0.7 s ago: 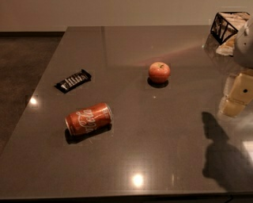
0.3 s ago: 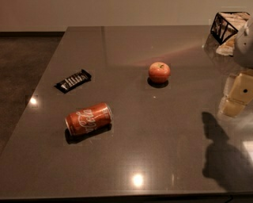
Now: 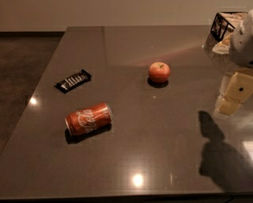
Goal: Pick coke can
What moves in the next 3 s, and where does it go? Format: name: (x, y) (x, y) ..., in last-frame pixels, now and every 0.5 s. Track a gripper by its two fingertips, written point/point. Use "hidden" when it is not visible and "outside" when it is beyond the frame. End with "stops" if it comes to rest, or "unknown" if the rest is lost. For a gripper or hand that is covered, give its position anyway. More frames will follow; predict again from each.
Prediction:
robot gripper: (219, 117)/(217, 104) (188, 114)/(186, 100) (158, 117)/(156, 102) (132, 126)/(129, 109) (115, 136)/(112, 116) (104, 139)/(100, 117) (99, 131)/(95, 111)

